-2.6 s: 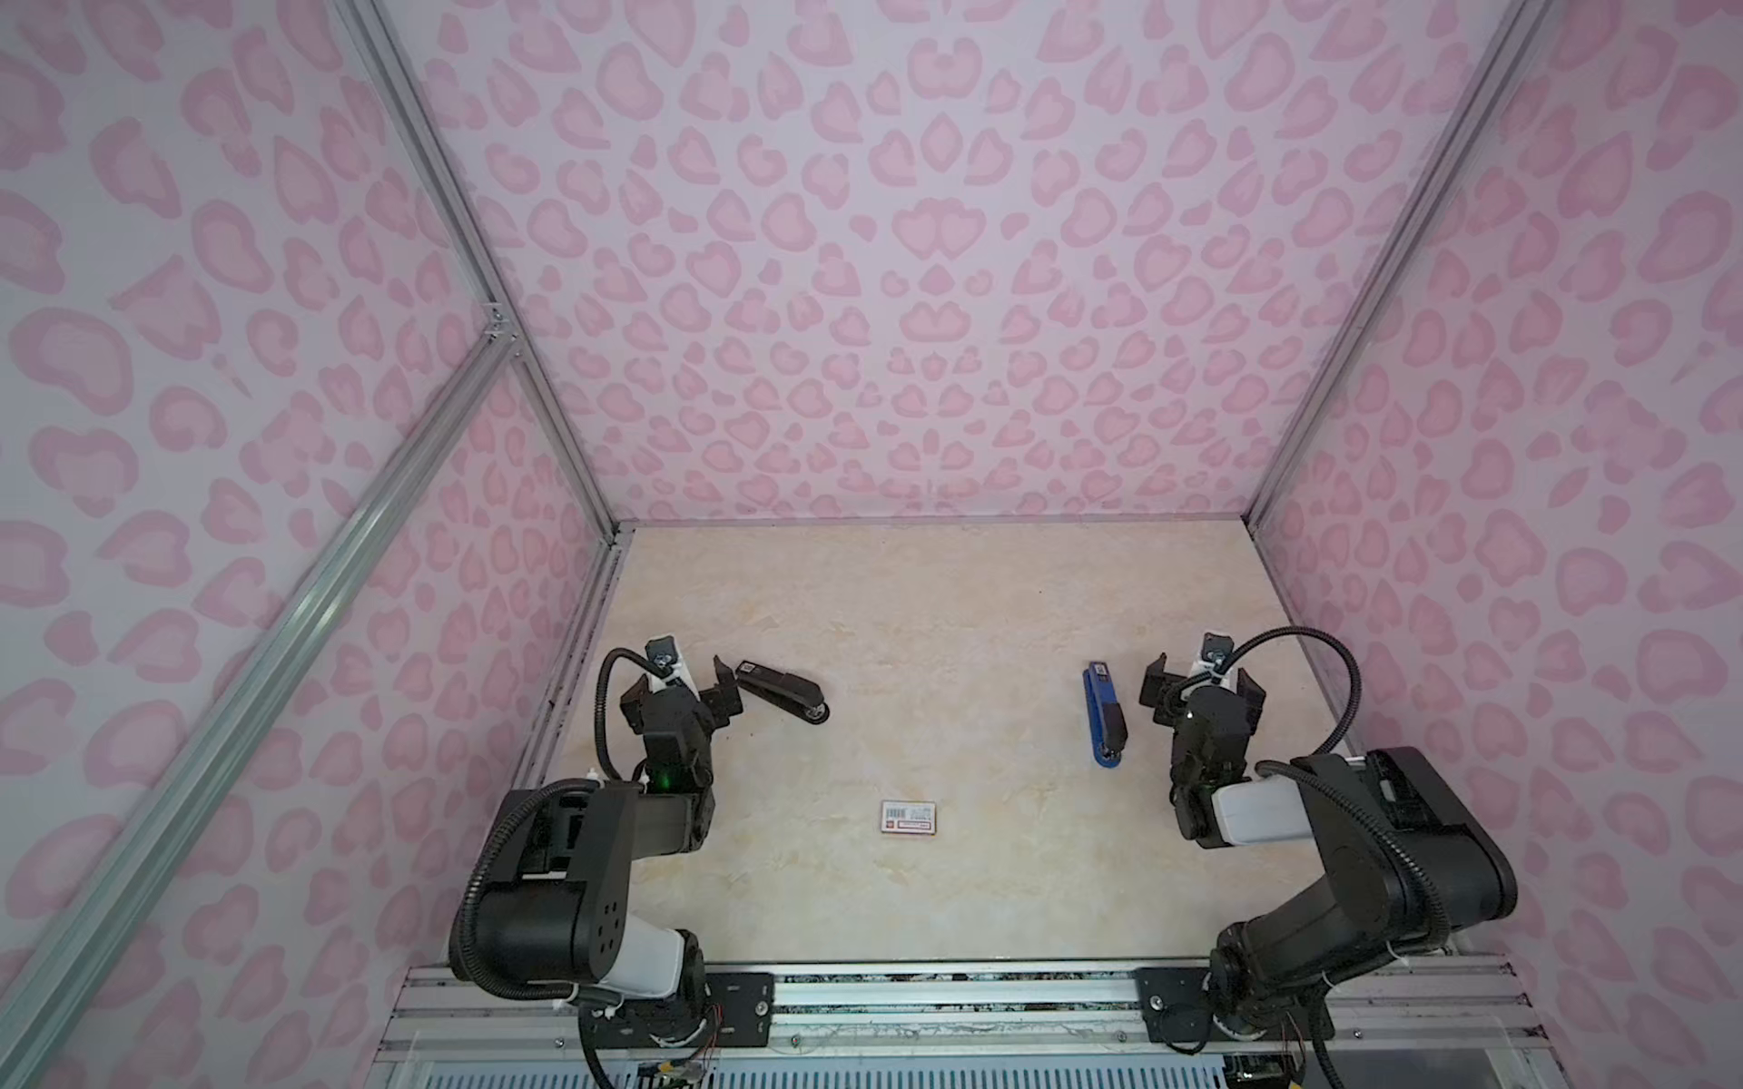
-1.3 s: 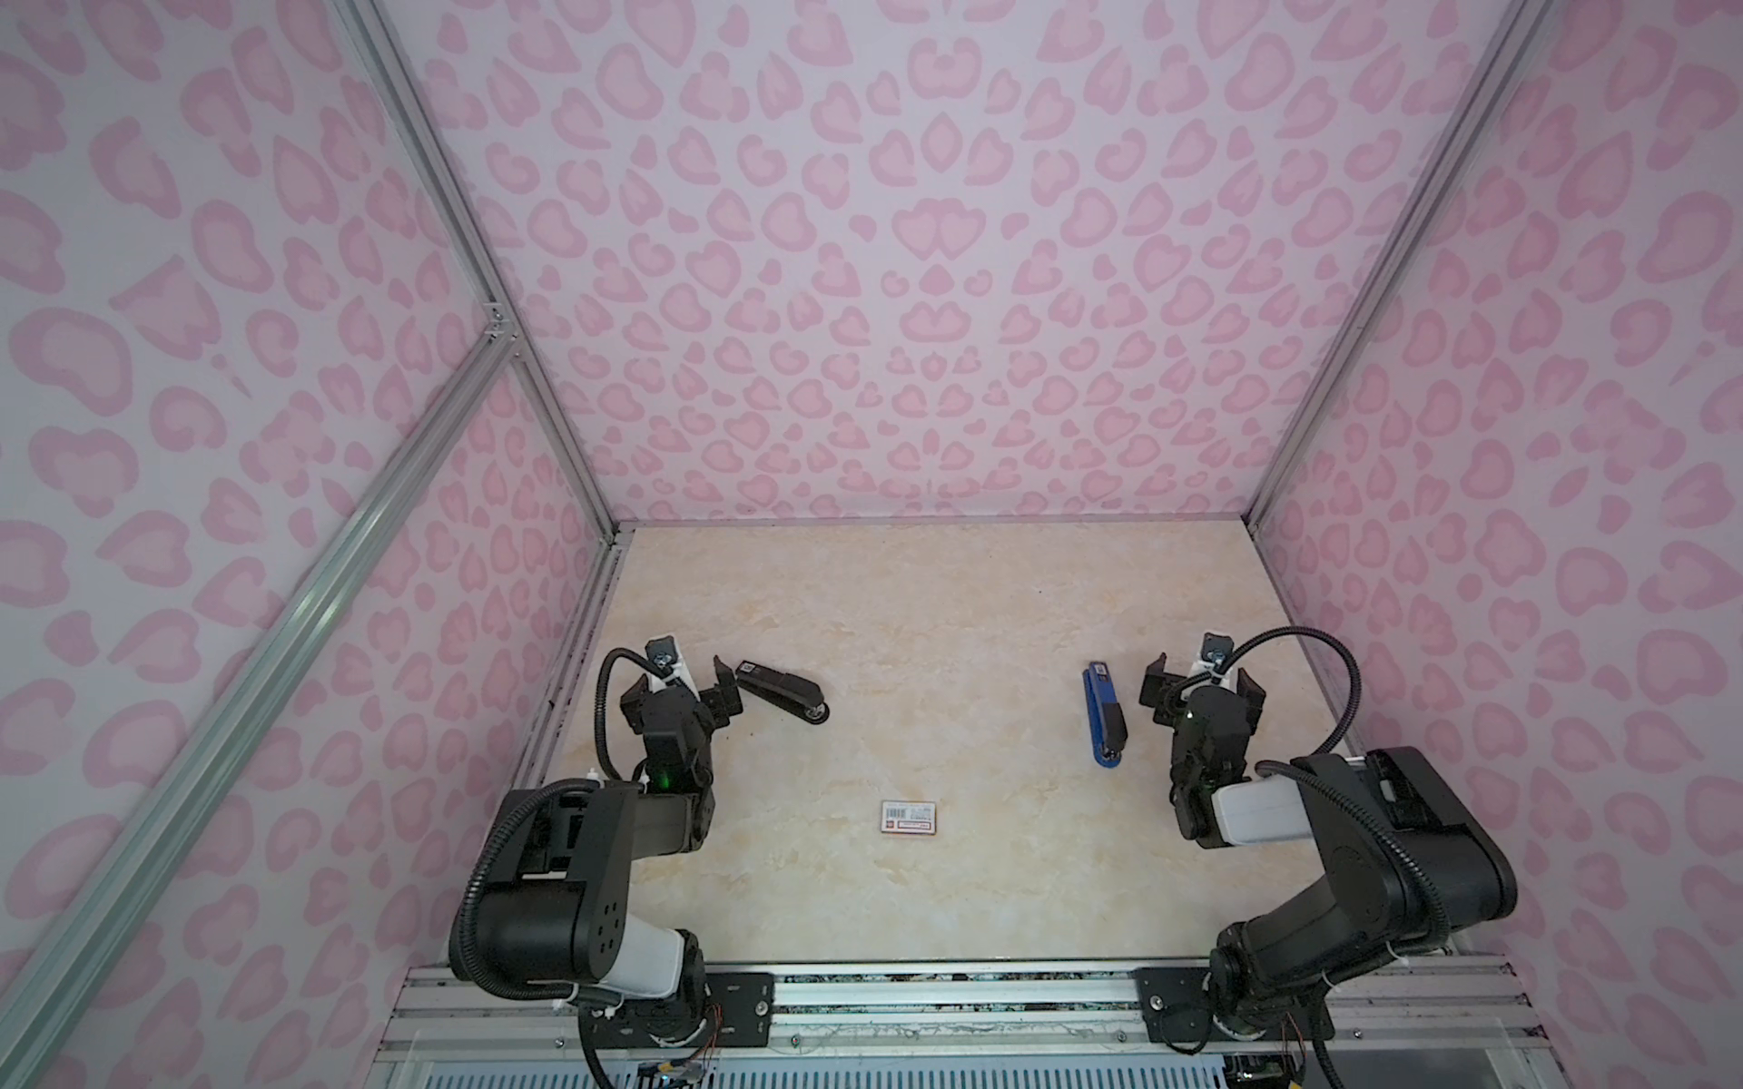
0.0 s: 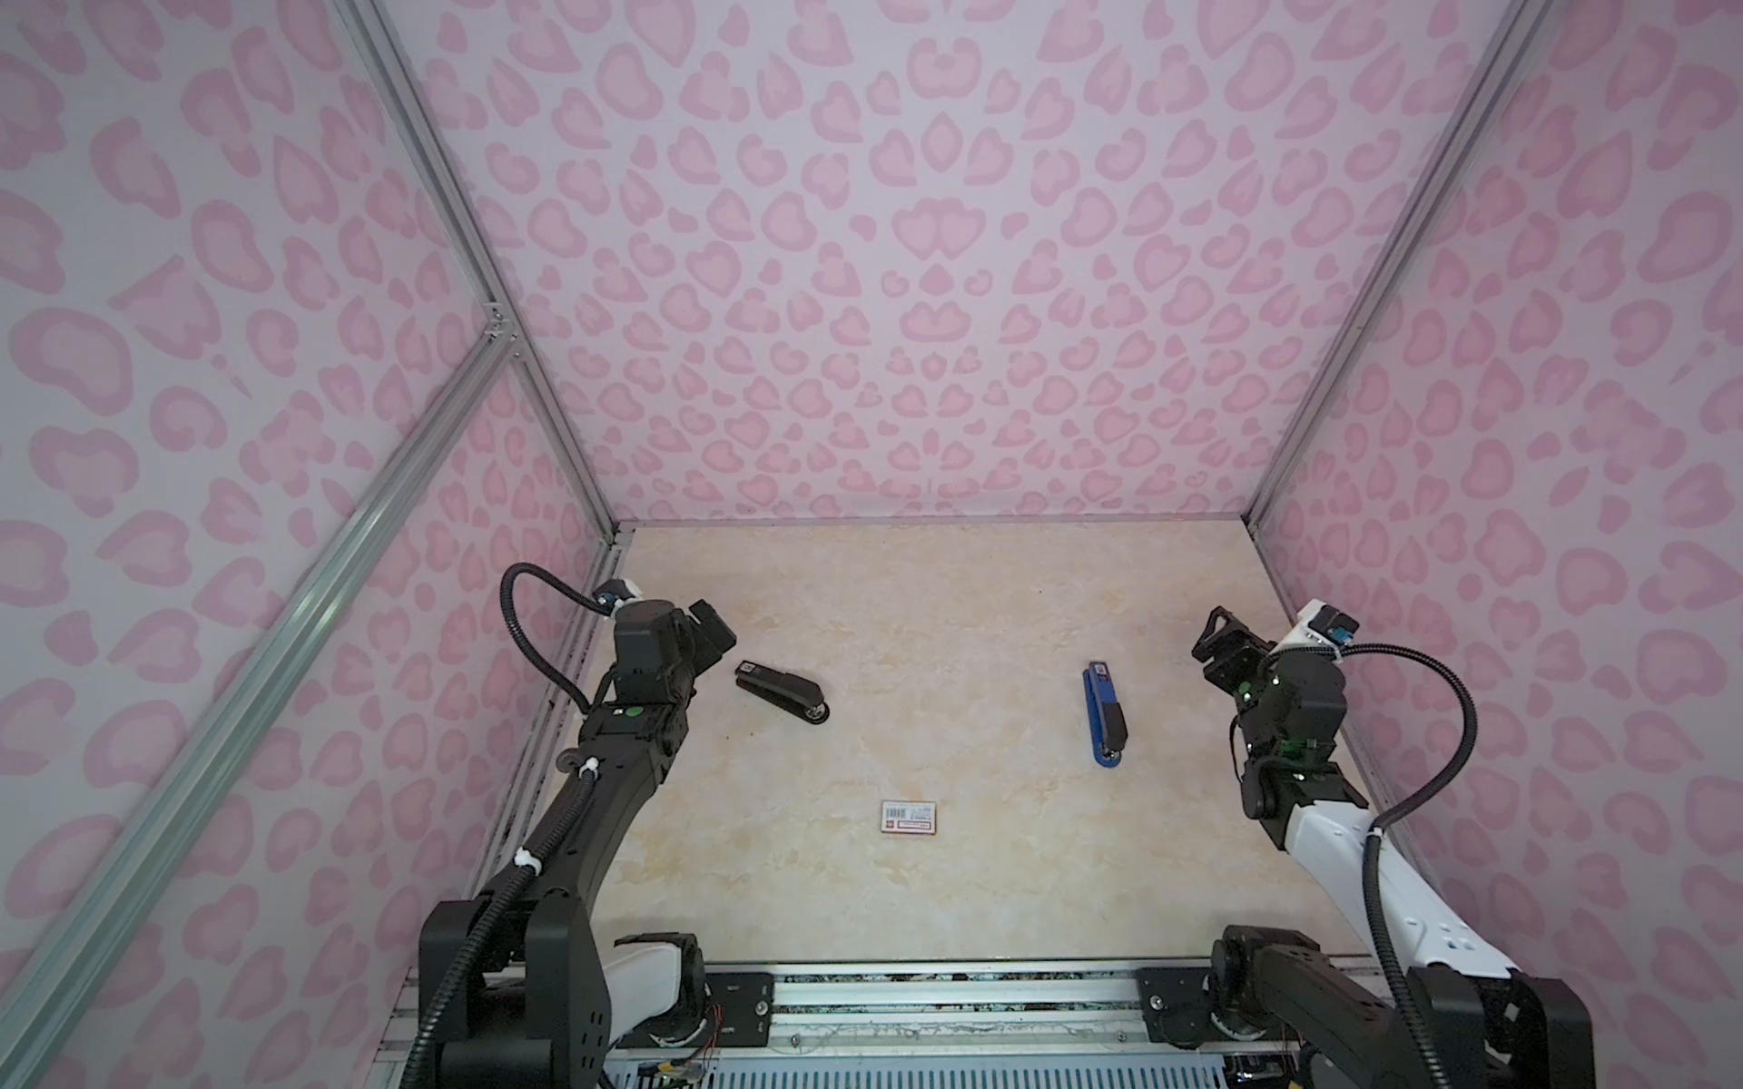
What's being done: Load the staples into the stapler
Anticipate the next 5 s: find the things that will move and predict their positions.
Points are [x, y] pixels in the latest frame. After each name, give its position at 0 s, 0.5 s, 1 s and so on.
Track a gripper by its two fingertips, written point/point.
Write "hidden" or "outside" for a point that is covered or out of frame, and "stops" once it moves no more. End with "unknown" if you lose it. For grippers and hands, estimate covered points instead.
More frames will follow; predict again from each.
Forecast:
black stapler: [782, 692] [782, 692] [800, 689] [871, 679] [907, 678] [914, 679] stops
robot's left gripper: [657, 650]/[711, 611] [753, 704]/[801, 666] [794, 701]/[823, 680] [865, 688]/[880, 680] [911, 705]/[943, 695] [911, 697]/[932, 692] [915, 698]/[933, 693] [918, 707]/[936, 701] [921, 705]/[938, 698] [905, 680]/[922, 672] [886, 637]/[902, 628]
robot's right gripper: [1218, 610]/[1266, 643] [1072, 651]/[1118, 663] [1028, 682]/[1072, 688] [1021, 693]/[1064, 699] [1004, 706]/[1045, 711] [992, 717]/[1026, 720] [963, 729]/[980, 732] [943, 717]/[954, 721] [937, 717]/[938, 717] [943, 724]/[945, 725] [951, 740]/[953, 741]

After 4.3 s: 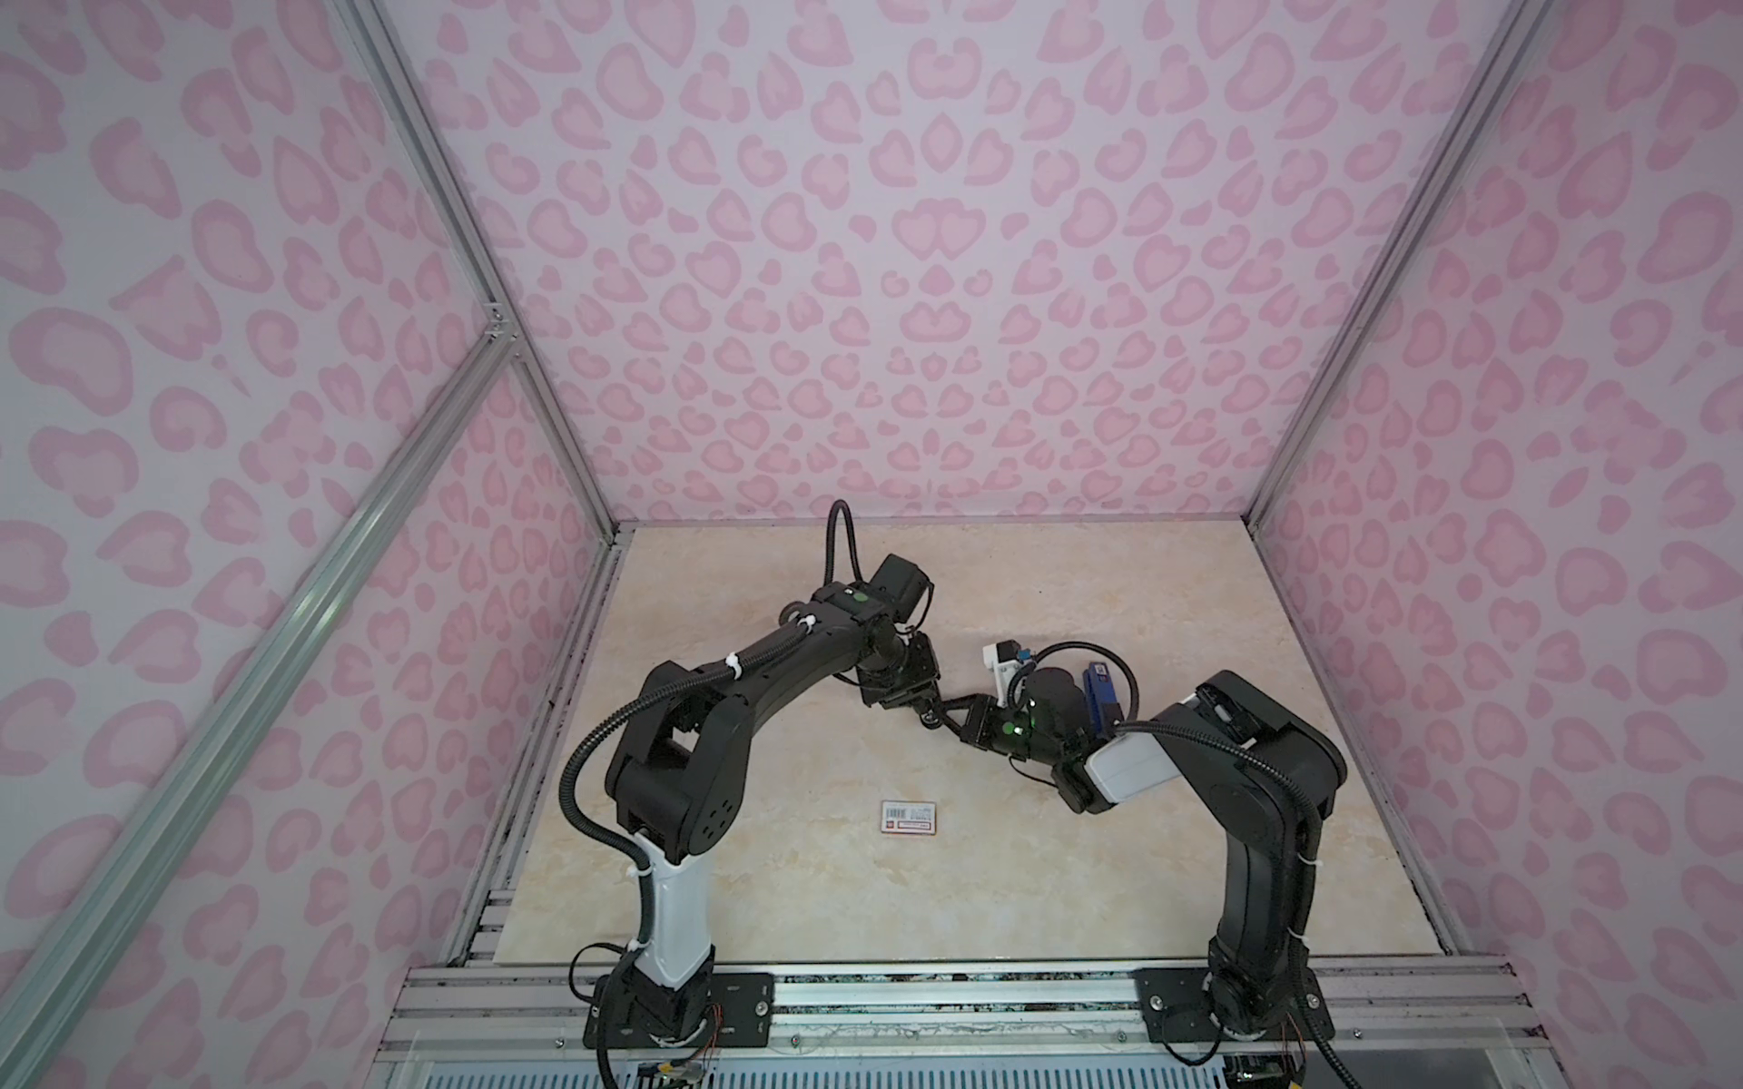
black stapler: [918, 683] [929, 694] [912, 675] [907, 692] [901, 705] [893, 692] [891, 680] [888, 669] [888, 660] [888, 651] [869, 643]
robot's left gripper: [914, 695]/[931, 688] [894, 657]/[910, 648] [872, 612]/[887, 604] [862, 623]/[876, 614] [832, 614]/[860, 598] [810, 644]/[839, 627] [824, 685]/[856, 669] [861, 690]/[895, 677] [881, 698]/[898, 695] [878, 675]/[888, 676] [858, 658]/[890, 659]
robot's right gripper: [935, 712]/[936, 712] [948, 737]/[950, 738] [950, 752]/[952, 753] [947, 763]/[949, 764] [943, 768]/[944, 769] [931, 750]/[933, 751] [909, 724]/[912, 726] [929, 740]/[942, 747] [944, 749]/[957, 754] [959, 739]/[975, 742] [984, 720]/[1011, 722]

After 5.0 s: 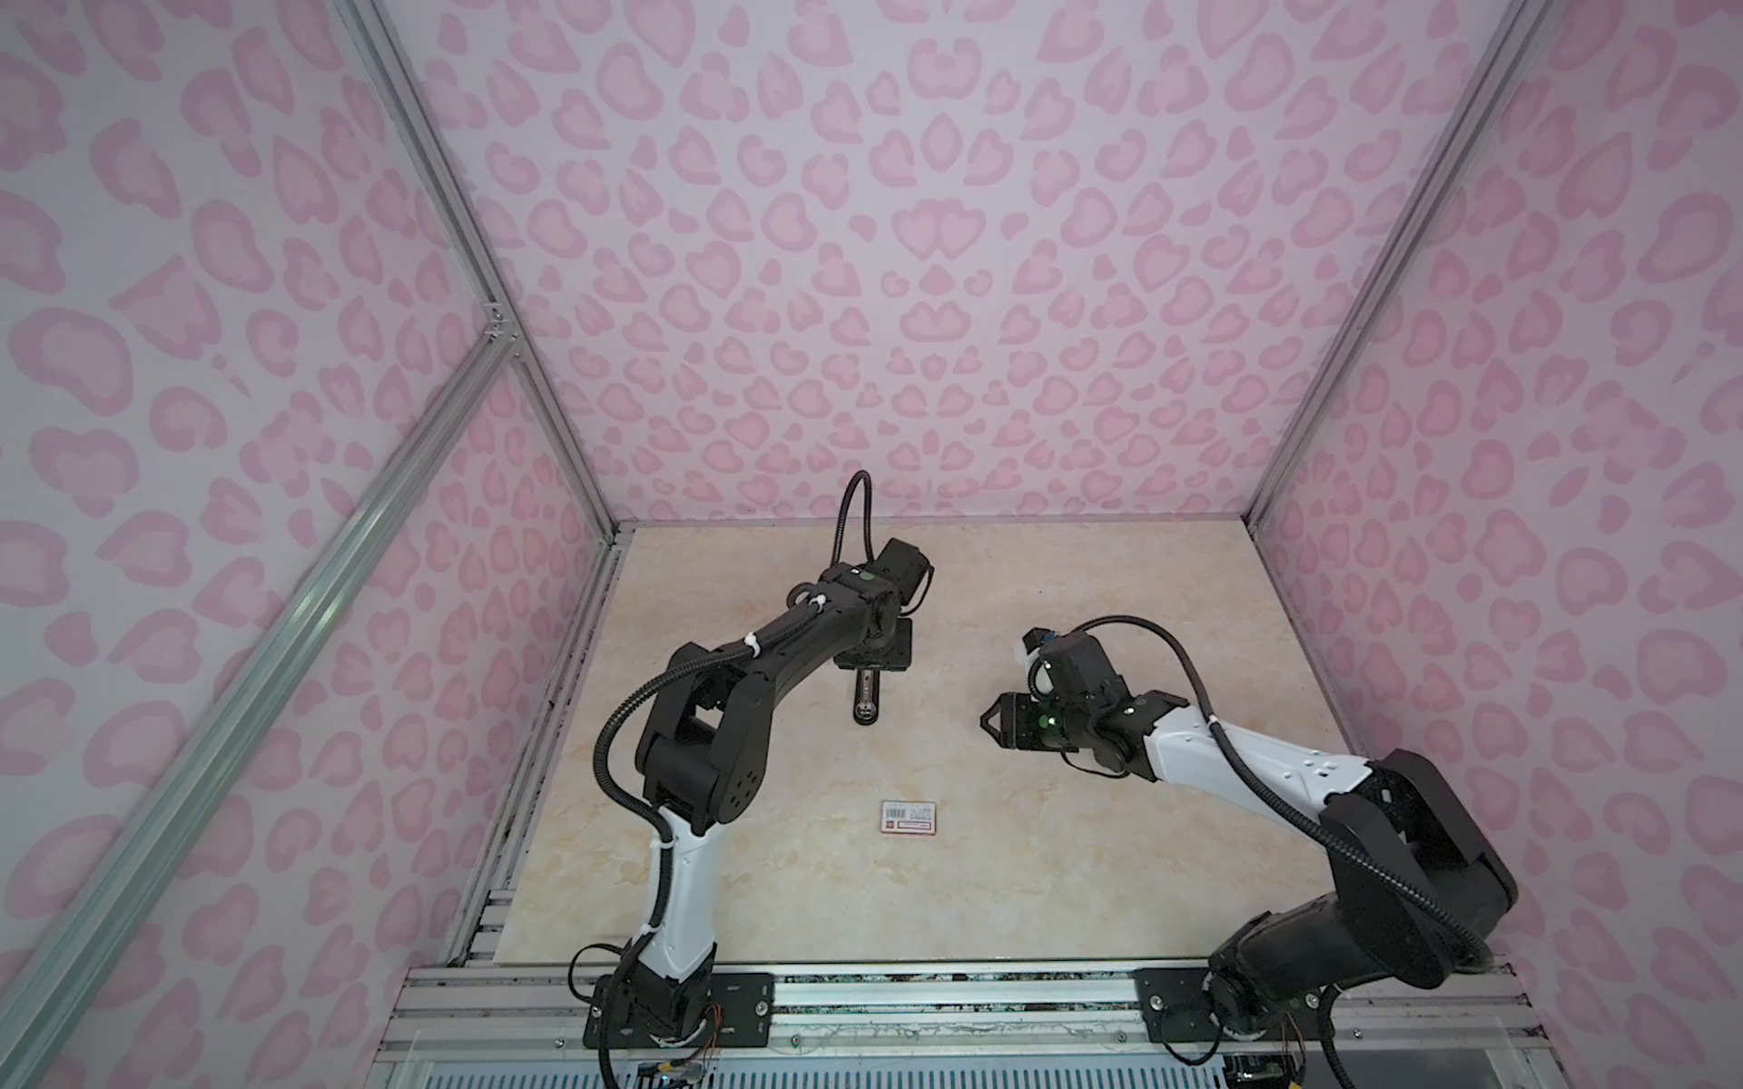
blue stapler: hidden [1103, 713] [1103, 713] [1084, 711] [1000, 695] [974, 698] stops
robot's left gripper: [858, 658]/[890, 659] [854, 694]/[890, 691] [867, 711]/[902, 706] [870, 714]/[905, 709] [868, 708]/[903, 702] [868, 701]/[904, 695] [919, 697]/[958, 692] [960, 704]/[1002, 699] [971, 715]/[1001, 713] stops
robot's right gripper: [984, 720]/[1011, 722] [1083, 692]/[1130, 700] [1102, 713]/[1139, 720] [1082, 717]/[1096, 718] [993, 696]/[1007, 694] [963, 700]/[992, 697] [1033, 716]/[1068, 719] [1045, 743]/[1078, 749] [1048, 749]/[1078, 756] [1036, 750]/[1063, 756] [1001, 744]/[1019, 749]

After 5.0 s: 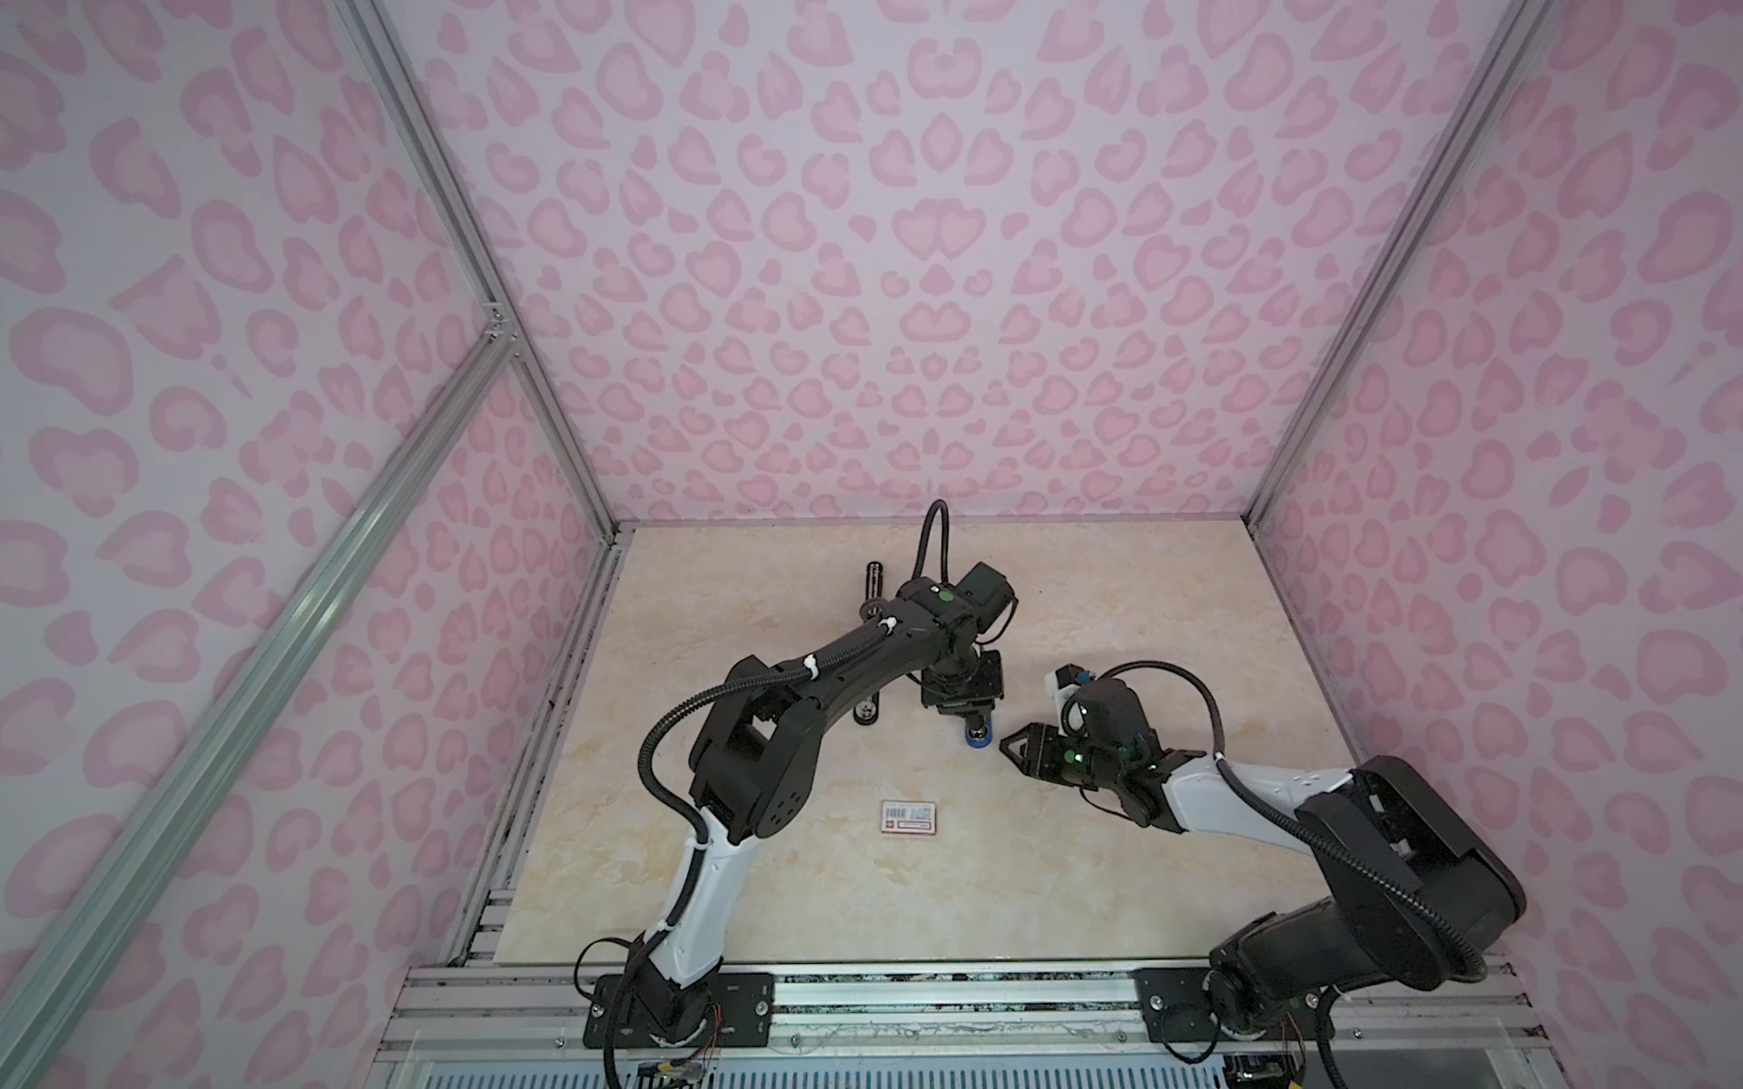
robot's left gripper: [969, 712]/[988, 710] [970, 712]/[989, 709] [967, 710]/[986, 706] [954, 693]/[973, 688] [948, 671]/[966, 666] [941, 652]/[959, 646] [926, 622]/[942, 615] [918, 616]/[934, 609] [915, 625]/[930, 619] [915, 634]/[942, 621] [899, 599]/[930, 584]
robot's right gripper: [1001, 744]/[1019, 749] [987, 727]/[1000, 732] [985, 726]/[985, 726] [981, 722]/[982, 723] [986, 748]/[987, 749] [988, 751]/[990, 751] [987, 764]/[988, 765] [982, 779]/[983, 779] stops

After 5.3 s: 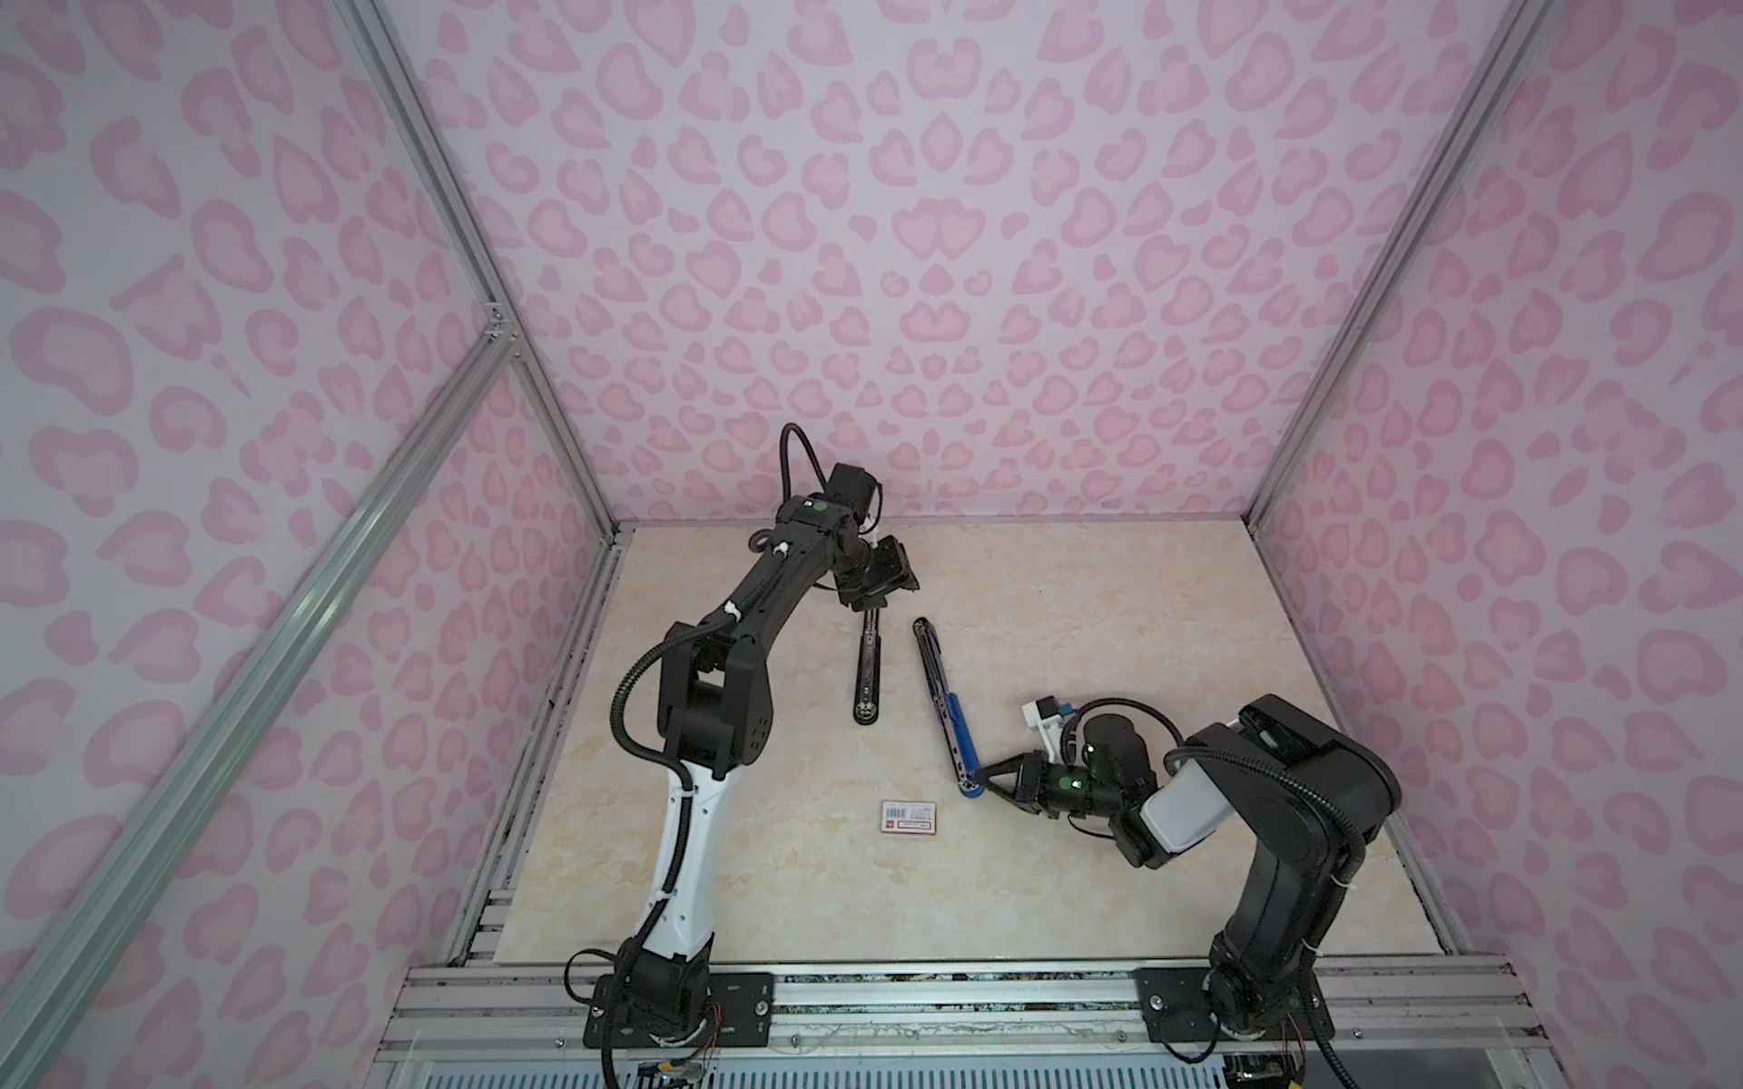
blue stapler: [948, 708] [966, 665] [982, 651] [996, 655] [1002, 656] [1000, 656] [993, 656] [959, 650] stops
robot's left gripper: [889, 602]/[920, 587] [860, 654]/[891, 637] [855, 682]/[887, 665] [916, 682]/[950, 671] [961, 694]/[994, 686] [985, 704]/[1001, 699] [984, 699]/[992, 697] [948, 689]/[958, 688] [952, 694]/[978, 692] [959, 695]/[987, 692] [941, 688]/[973, 686]
robot's right gripper: [980, 776]/[980, 776] [974, 728]/[974, 729] [978, 712]/[978, 713] [997, 722]/[997, 722] [998, 726]/[999, 727] [998, 726]/[998, 727] [1002, 722]/[1003, 734] [1006, 725]/[1008, 742] stops

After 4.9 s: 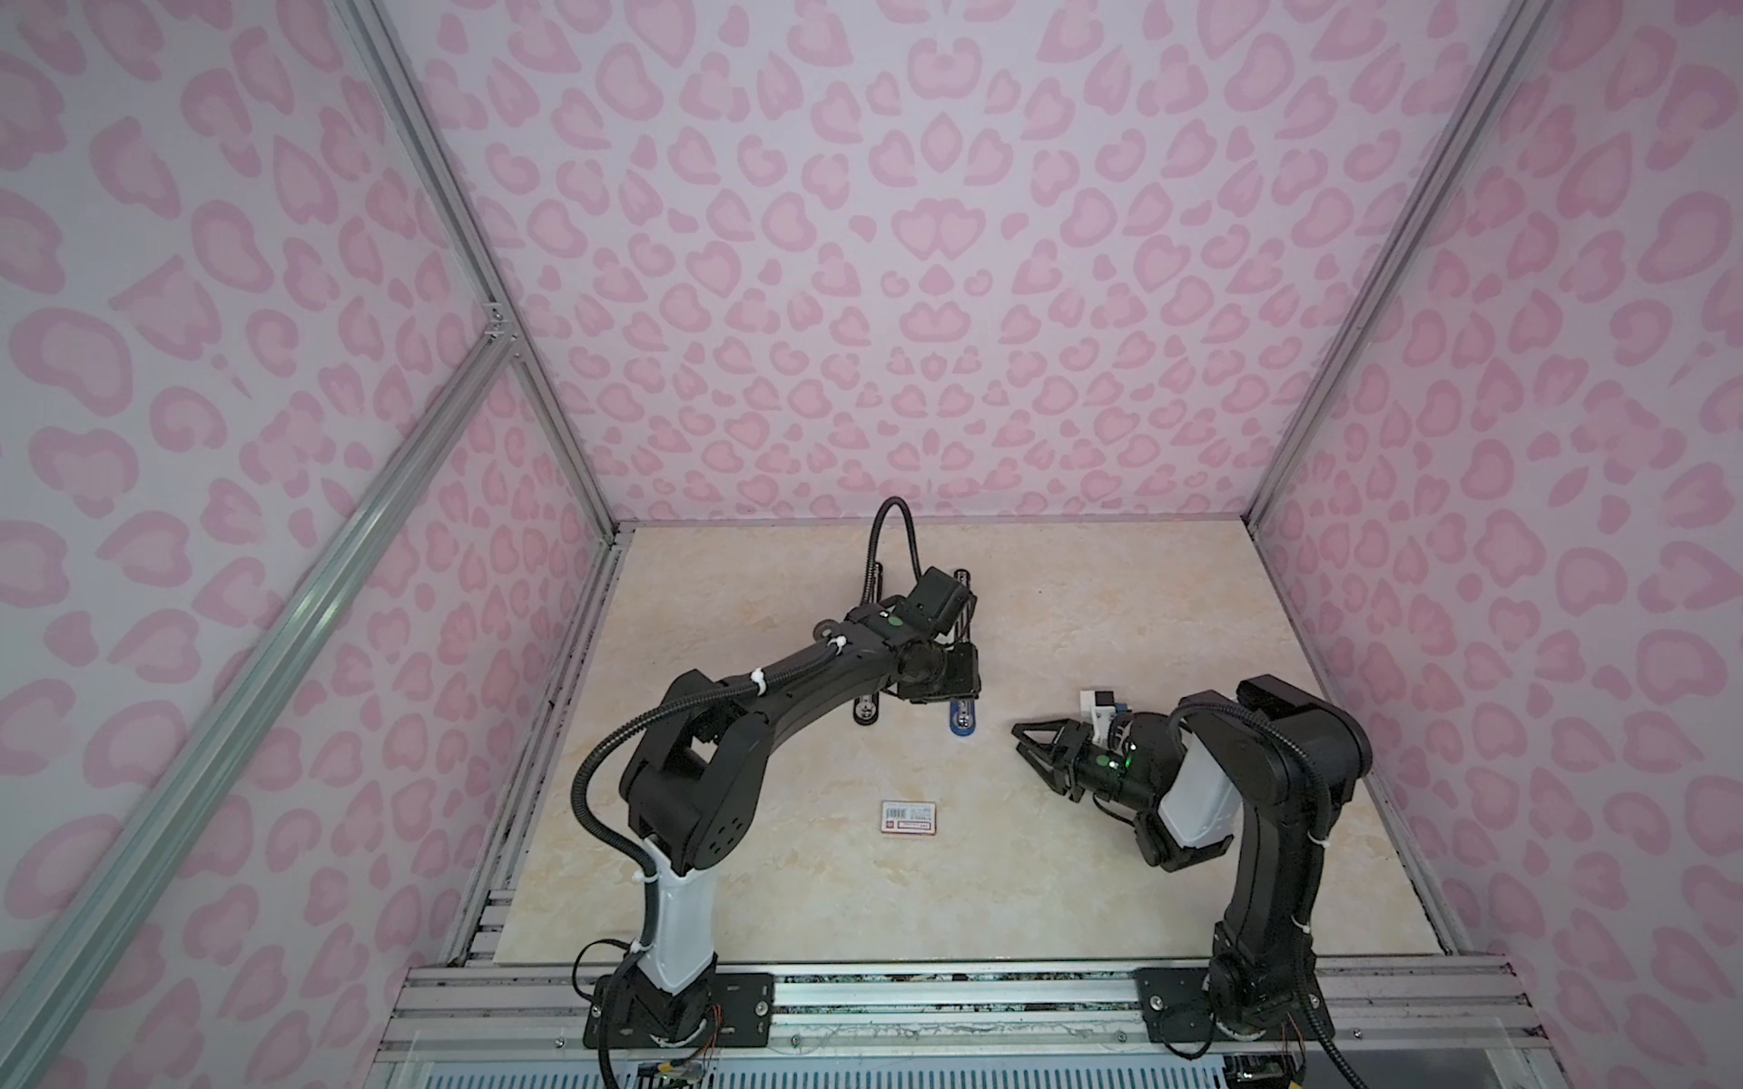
small white staple box: [907, 817] [907, 817] [907, 817] [907, 817] [909, 817] [917, 816] [923, 814] [923, 814] [928, 810] [940, 795] [940, 790]
robot's left gripper: [948, 689]/[980, 687] [893, 697]/[927, 694] [835, 724]/[887, 716] [847, 795]/[879, 789] [869, 819]/[895, 814] [894, 815]/[898, 814] [907, 786]/[916, 784] [880, 823]/[905, 819] [903, 813]/[909, 812] [919, 796]/[920, 795] [912, 782]/[914, 782]
robot's right gripper: [1015, 729]/[1019, 745] [1009, 693]/[1021, 705] [1005, 719]/[1034, 722] [1011, 749]/[1040, 748] [992, 776]/[1018, 774] [982, 789]/[1007, 787] [970, 786]/[996, 783] [951, 808]/[974, 803] [948, 802]/[963, 799] [967, 780]/[984, 778] [965, 794]/[986, 791]

